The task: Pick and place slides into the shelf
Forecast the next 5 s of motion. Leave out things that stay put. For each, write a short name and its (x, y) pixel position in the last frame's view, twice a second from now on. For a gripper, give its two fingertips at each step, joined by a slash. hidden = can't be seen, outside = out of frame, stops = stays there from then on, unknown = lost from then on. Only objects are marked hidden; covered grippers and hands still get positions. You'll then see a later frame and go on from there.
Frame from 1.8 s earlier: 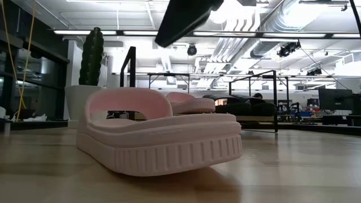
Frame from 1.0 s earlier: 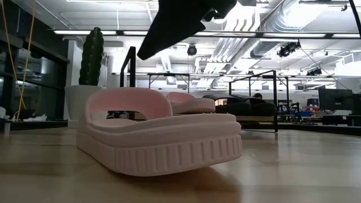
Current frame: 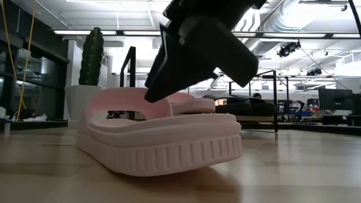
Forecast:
pink slide sandal: (155, 133) (155, 133) (155, 132) (156, 129) (167, 112) (176, 90) (184, 66) (192, 43) (177, 54) (166, 63) (160, 60)
robot's right gripper: (151, 94)/(150, 83) (147, 96)/(148, 85) (142, 99)/(144, 89) (143, 96)/(143, 96) (144, 95)/(145, 95) (163, 62)/(163, 62) (183, 52)/(183, 52) (187, 41)/(187, 41) (175, 54)/(175, 54) (167, 61)/(167, 61) (158, 58)/(158, 58)

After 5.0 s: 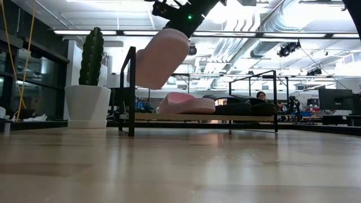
pink slide sandal: (160, 60) (156, 64) (154, 79) (152, 90) (148, 97) (147, 101) stops
robot's right gripper: (158, 58)/(158, 58) (156, 63)/(156, 63) (151, 78)/(151, 78) (153, 85)/(153, 85) (150, 93)/(150, 93) (150, 97)/(150, 97) (152, 100)/(153, 99) (153, 102)/(154, 97) (152, 94)/(153, 89) (161, 90)/(162, 84) (169, 84)/(170, 79)

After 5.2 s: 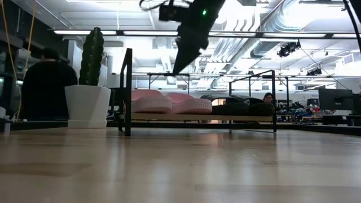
robot's right gripper: (175, 74)/(176, 70) (183, 19)/(185, 22) outside outside outside outside outside outside outside outside outside

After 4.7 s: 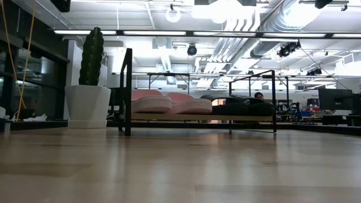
robot's left gripper: outside outside outside outside outside (80, 4)/outside (83, 6)/outside (86, 15)/(76, 2) (85, 22)/(75, 11) (86, 37)/(76, 29) (87, 37)/(76, 29)
robot's right gripper: outside outside outside outside outside/(294, 2) outside/(293, 6) outside/(291, 9) outside/(291, 12) (301, 13)/(289, 24) (301, 35)/(288, 43) (301, 36)/(288, 43)

